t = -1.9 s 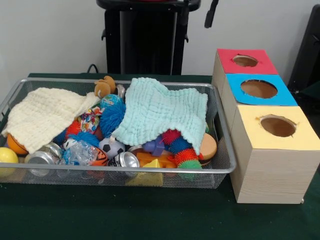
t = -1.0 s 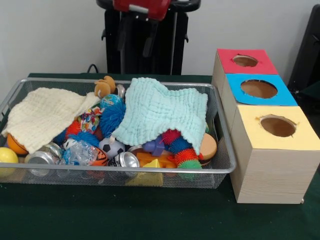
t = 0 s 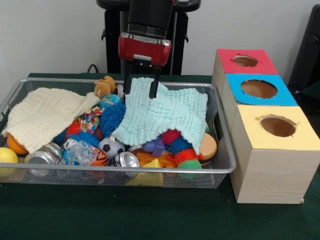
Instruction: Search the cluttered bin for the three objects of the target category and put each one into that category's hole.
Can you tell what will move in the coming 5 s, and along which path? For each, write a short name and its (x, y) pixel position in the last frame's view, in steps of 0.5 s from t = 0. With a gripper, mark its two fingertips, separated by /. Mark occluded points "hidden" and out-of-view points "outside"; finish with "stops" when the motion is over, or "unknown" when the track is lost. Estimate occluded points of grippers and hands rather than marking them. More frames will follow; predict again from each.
cream cloth: (46, 116) (46, 116) (46, 116) (45, 116) (44, 116) (45, 116) (48, 116) (50, 117) (50, 118) stops
large blue spiky ball: (114, 119) (114, 119) (114, 119) (114, 119) (114, 119) (115, 119) (119, 119) (124, 119) (126, 119) (125, 119) (122, 118)
gripper: (147, 96)/(128, 93) (141, 97)/(122, 93) (115, 105)/(96, 101) (86, 118)/(68, 114) (86, 124)/(69, 120) (90, 126)/(73, 122) (101, 122)/(83, 118) (112, 121)/(94, 118) (112, 121)/(94, 118) (109, 121)/(96, 119) (102, 119)/(102, 119)

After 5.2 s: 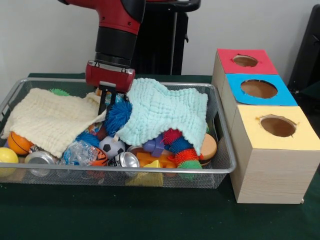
cream cloth: (53, 119) (57, 117) (96, 105) (142, 85) (147, 77) (148, 76) (155, 76) (119, 78) (90, 80) (66, 89) (57, 100)
gripper: (103, 116)/(103, 116) (103, 95)/(103, 95) (132, 50)/(132, 50) (139, 21)/(139, 21) (133, 6)/(133, 6) (150, 2)/(150, 2) (137, 8)/(137, 8) (101, 14)/(101, 14) (59, 19)/(59, 19) (27, 38)/(27, 38) (32, 57)/(32, 57)

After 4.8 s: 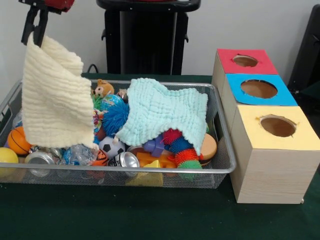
cream cloth: (57, 96) (57, 104) (58, 112) (55, 119) (54, 123) (55, 132) (51, 149) (55, 149) (51, 147) (46, 142) (45, 141)
small orange basketball: (22, 140) (22, 140) (22, 140) (22, 140) (22, 140) (22, 140) (22, 140) (15, 127) (13, 121) (13, 121) (14, 123)
gripper: (29, 51)/(29, 51) (35, 64)/(35, 64) (31, 83)/(31, 83) (26, 92)/(26, 92) (24, 94)/(24, 94) (33, 122)/(33, 122) (53, 154)/(53, 154) (64, 159)/(46, 159) (61, 155)/(42, 154) (51, 135)/(32, 133) (47, 115)/(27, 112)

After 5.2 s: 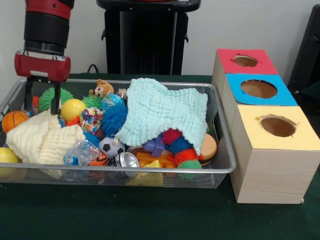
crumpled multicoloured paper: (91, 121) (91, 121) (91, 121) (91, 121) (92, 121) (92, 122) (93, 122) (95, 125) (95, 127) (95, 124) (95, 117)
gripper: (49, 113)/(30, 111) (73, 113)/(56, 112) (91, 107)/(74, 107) (91, 105)/(74, 104) (97, 110)/(80, 109) (100, 112)/(83, 112) (103, 114)/(86, 114) (106, 119)/(91, 119) (97, 120)/(97, 120) (95, 116)/(95, 116) (93, 107)/(93, 107)

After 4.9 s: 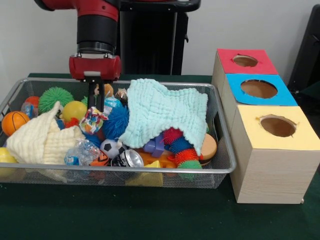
crumpled multicoloured paper: (94, 120) (97, 109) (126, 91) (176, 86) (208, 88) (234, 94) (250, 99) (264, 101) (264, 97) (267, 92) (272, 97)
large blue spiky ball: (117, 122) (118, 122) (122, 124) (133, 134) (155, 146) (175, 151) stops
gripper: (94, 113)/(94, 113) (96, 100)/(96, 100) (120, 83)/(120, 83) (172, 75)/(172, 75) (203, 76)/(203, 76) (231, 82)/(231, 82) (252, 90)/(252, 90) (266, 92)/(266, 92) (263, 85)/(263, 85) (267, 80)/(267, 80) (271, 82)/(271, 82)

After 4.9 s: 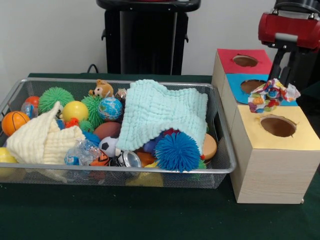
crumpled multicoloured paper: (271, 95) (273, 107) (271, 114) (270, 118) (268, 119) (269, 119) (276, 120) (293, 126) (296, 131) (297, 134) (297, 130)
gripper: (271, 82)/(271, 82) (276, 94)/(276, 94) (272, 101)/(272, 101) (270, 105)/(270, 105) (268, 107)/(268, 107) (268, 107)/(268, 107) (276, 108)/(276, 108) (295, 116)/(295, 116) (300, 127)/(300, 127) (304, 133)/(304, 133) (303, 128)/(303, 128)

